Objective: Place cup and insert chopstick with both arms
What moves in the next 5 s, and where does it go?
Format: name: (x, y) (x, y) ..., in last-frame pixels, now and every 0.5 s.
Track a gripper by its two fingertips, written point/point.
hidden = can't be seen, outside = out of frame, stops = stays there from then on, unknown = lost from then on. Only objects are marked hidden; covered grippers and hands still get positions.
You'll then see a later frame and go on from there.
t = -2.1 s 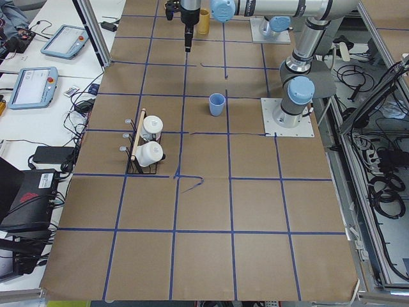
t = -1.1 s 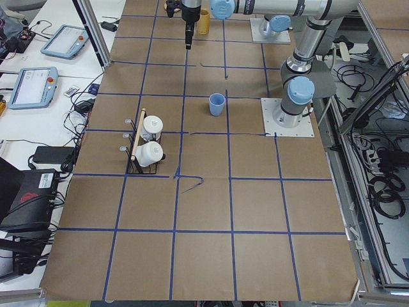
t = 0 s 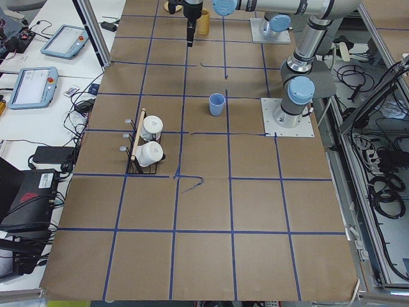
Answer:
light blue cup: (217, 104) (217, 104) (217, 104) (217, 104) (217, 104) (216, 104) (214, 100) (212, 96) (207, 70) (210, 63) (213, 56)
robot's left gripper: (191, 48)/(192, 35) (191, 49)/(192, 36) (197, 73)/(200, 60) (209, 101)/(212, 87) (215, 112)/(216, 98) (217, 116)/(218, 103) (217, 113)/(217, 109) (212, 101)/(212, 101) (209, 67)/(209, 66) (214, 56)/(214, 56) (215, 59)/(215, 59)
robot's right gripper: outside outside outside outside (197, 9)/outside (196, 15)/(196, 4) (194, 13)/(194, 6) (192, 11)/(192, 8) (190, 7)/(190, 7) outside outside

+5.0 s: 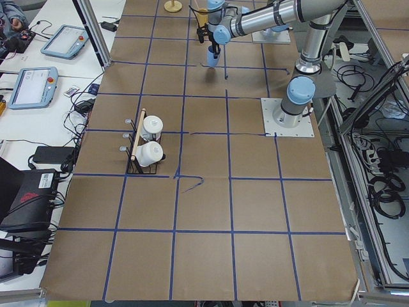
pink chopstick: hidden hidden hidden hidden (199, 17) (200, 24) (202, 30) (204, 33) (206, 35) (207, 46) (207, 54)
robot's left gripper: (215, 59)/(215, 59) (215, 62)/(215, 60) (210, 56)/(209, 48) (194, 52)/(196, 40) (187, 47)/(189, 34) (191, 47)/(191, 34) stops
robot's right gripper: outside outside outside outside outside (187, 8)/(187, 8) (191, 16)/(191, 16) (194, 21)/(194, 21) (196, 25)/(196, 25) (198, 28)/(198, 27) (196, 28)/(199, 19)

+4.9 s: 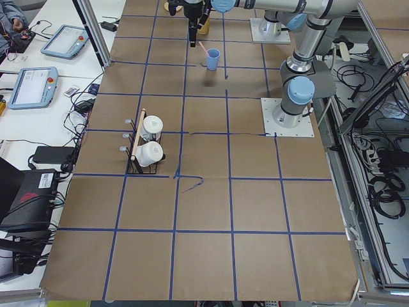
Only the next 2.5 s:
robot's right gripper: (197, 30)/(200, 22) (192, 19)/(196, 9) (189, 7)/outside (196, 0)/outside outside outside

